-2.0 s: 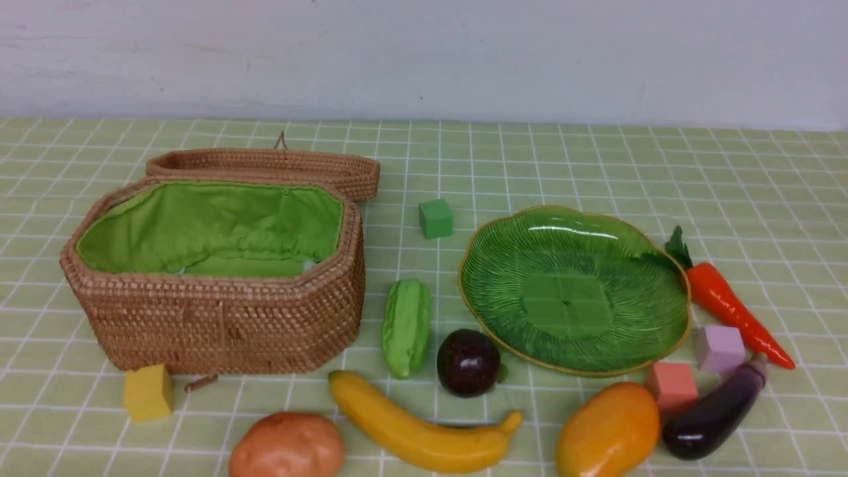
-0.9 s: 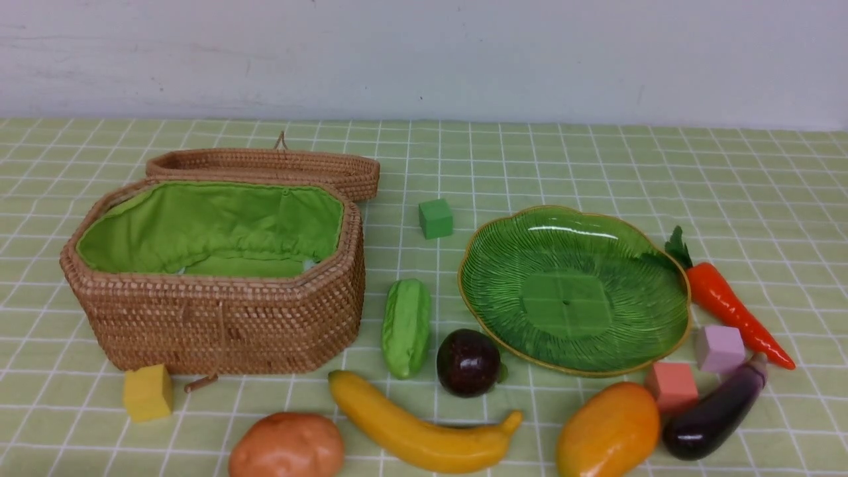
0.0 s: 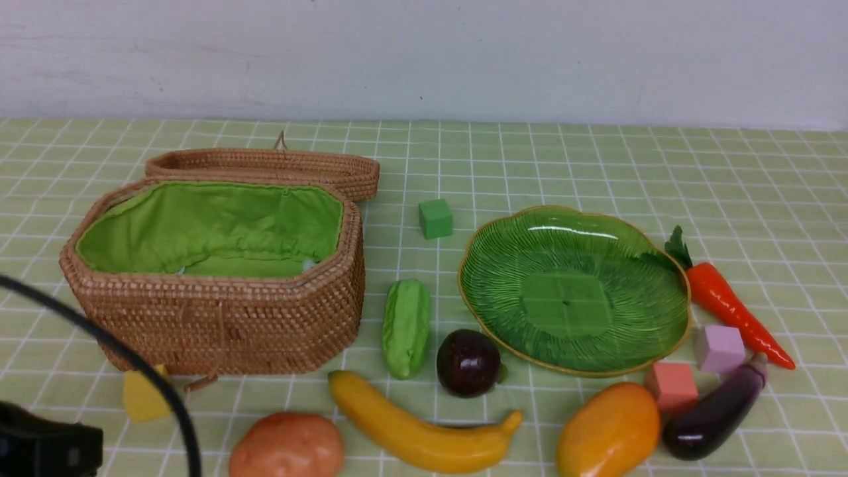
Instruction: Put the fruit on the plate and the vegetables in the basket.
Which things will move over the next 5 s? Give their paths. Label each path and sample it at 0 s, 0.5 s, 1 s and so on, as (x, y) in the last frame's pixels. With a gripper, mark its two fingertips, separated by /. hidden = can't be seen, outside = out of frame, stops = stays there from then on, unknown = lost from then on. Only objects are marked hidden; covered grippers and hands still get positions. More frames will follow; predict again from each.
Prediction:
brown potato: (286, 449) (286, 449) (284, 449) (277, 448) (246, 413) (202, 272) (201, 241) (204, 269) hidden (208, 262) (208, 262)
robot's left gripper: (88, 455)/(88, 455) (253, 465)/(253, 466) (290, 408)/outside (284, 414)/outside (255, 414)/(289, 476) (194, 180)/(241, 221) (192, 186)/(236, 230) (207, 175)/(238, 194) outside (443, 425)/outside (442, 429)/outside

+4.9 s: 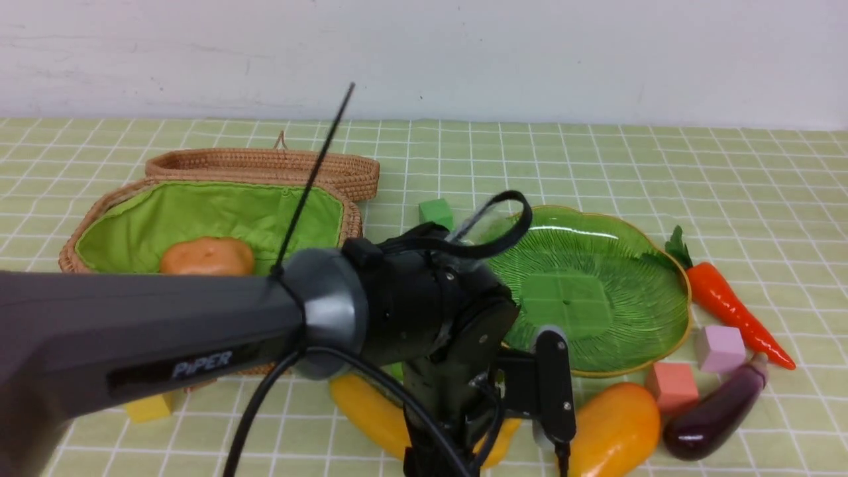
yellow banana: (423, 432) (399, 441) (436, 418) (480, 378) (526, 334) (562, 298) stops
robot's left gripper: (447, 423)/outside (429, 444)/outside (441, 431)/(447, 470) (595, 243)/(614, 275) (620, 260)/(636, 289) (624, 230)/(664, 283) (478, 183)/(478, 183) (397, 317)/(436, 329) (388, 297)/(444, 312) (393, 287)/(447, 305) (408, 268)/(457, 297)

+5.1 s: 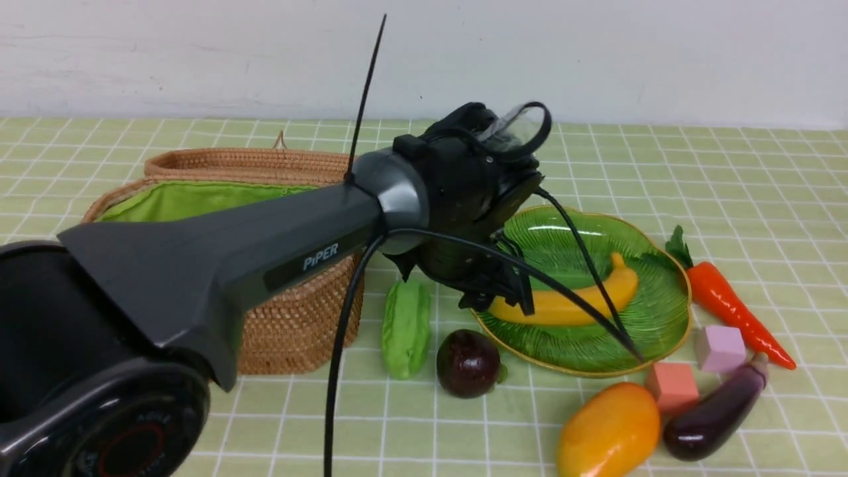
green gourd: (407, 327) (407, 327) (406, 326) (405, 325) (416, 312) (458, 264) (375, 241) (206, 235) (180, 242) hidden hidden
robot's left gripper: (415, 269)/(464, 299) (399, 296)/(445, 326) (396, 293)/(437, 322) (396, 298)/(433, 326) (402, 296)/(435, 323) (432, 248)/(468, 277) (360, 97)/(414, 121) (206, 193)/(232, 228) (213, 205)/(233, 243) (179, 169)/(218, 196) (276, 311)/(276, 311)

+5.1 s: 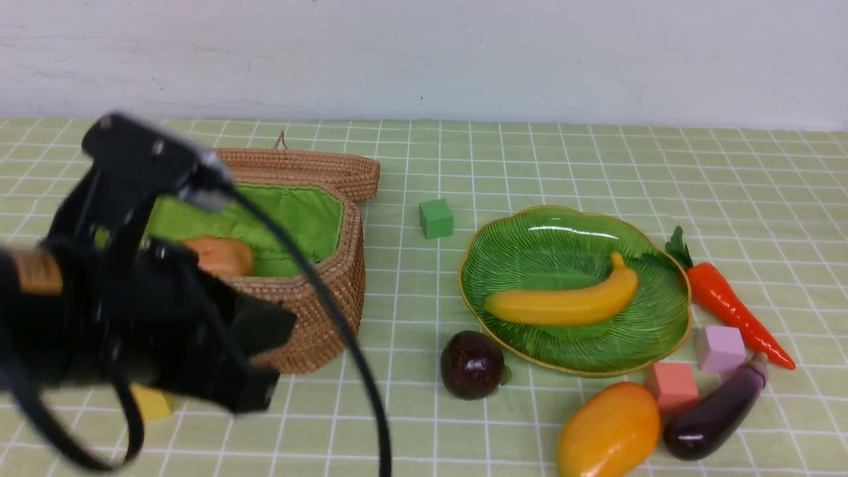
dark purple mangosteen: (473, 366) (473, 366) (473, 366) (473, 366) (473, 366) (473, 366) (469, 362) (470, 367) (472, 368) (473, 368) (477, 309)
robot's left gripper: (284, 329)/(284, 329) (299, 325)/(299, 325) (310, 344)/(310, 344) (388, 342)/(388, 342) (484, 386)/(484, 386) (488, 341)/(531, 377) (463, 332)/(516, 378) (457, 327)/(506, 374) (452, 352)/(499, 398) (458, 351)/(500, 392) (442, 305)/(488, 349)

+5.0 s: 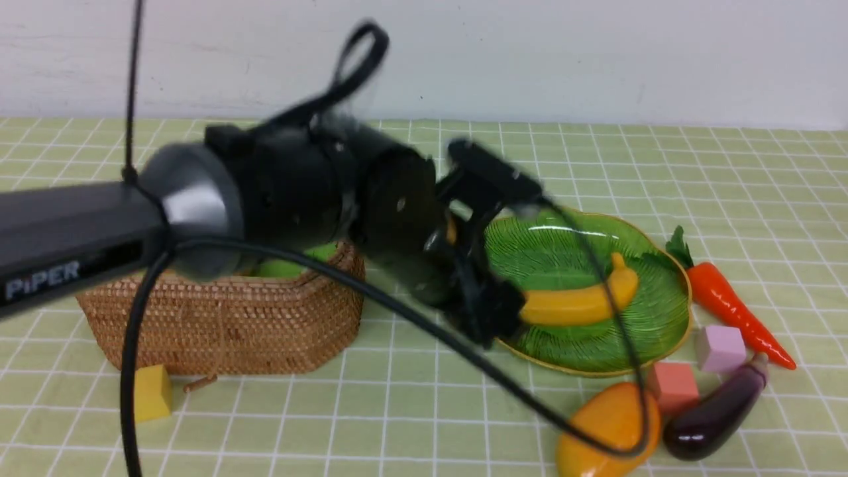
dark purple mangosteen: (477, 305) (587, 258) (563, 258) (564, 253) (572, 246) (580, 240) stops
orange carrot with green leaves: (726, 302) (726, 302) (726, 302) (726, 302) (726, 302) (726, 302) (726, 302) (726, 302) (730, 296) (596, 221) (369, 136)
robot's left gripper: (451, 294)/(498, 338) (573, 234)/(615, 273) (554, 239)/(602, 280) (537, 202)/(564, 220) (378, 224)/(378, 224) (260, 402)/(260, 402) (264, 389)/(264, 389) (265, 388)/(265, 388) (265, 386)/(265, 386) (259, 394)/(259, 394) (51, 325)/(51, 325)
robot's right gripper: outside outside outside outside (839, 408)/outside (791, 305)/(811, 302) (738, 291)/(787, 283) (712, 314)/(757, 305) (716, 319)/(740, 314) (720, 209)/(745, 203) (337, 184)/(354, 157)

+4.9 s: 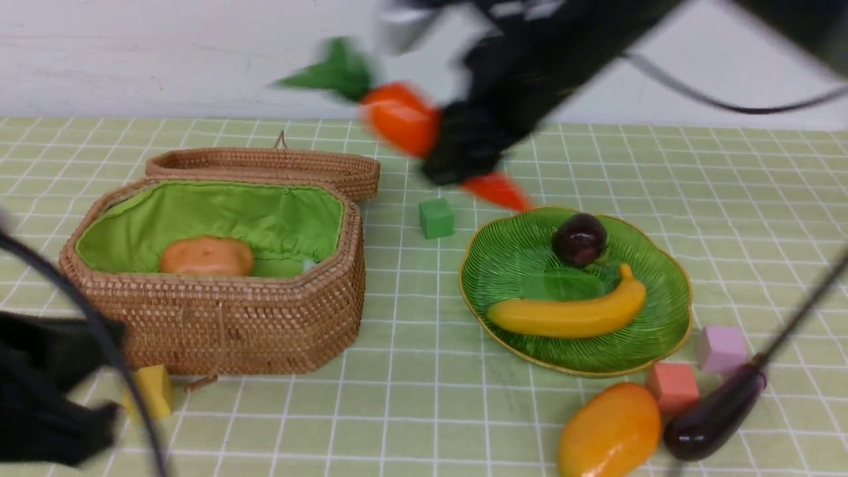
orange carrot with green leaves: (413, 127) (189, 170) (216, 265) stops
purple eggplant: (716, 412) (716, 412) (716, 412) (716, 412) (716, 412) (727, 418) (746, 429) (765, 440) (617, 298) (302, 170) (231, 189)
robot's left gripper: (110, 335)/(110, 335) outside outside (53, 354)/(53, 354) outside outside outside outside (165, 404)/(165, 404) outside outside
robot's right gripper: (410, 175)/(428, 151) (218, 206)/(231, 176) (240, 216)/(267, 144) (416, 99)/(450, 63) (812, 384)/outside (713, 371)/(779, 405) (706, 402)/(749, 424) (735, 423)/(783, 441) (589, 241)/(631, 239) (214, 158)/(247, 132) (201, 199)/(247, 148)

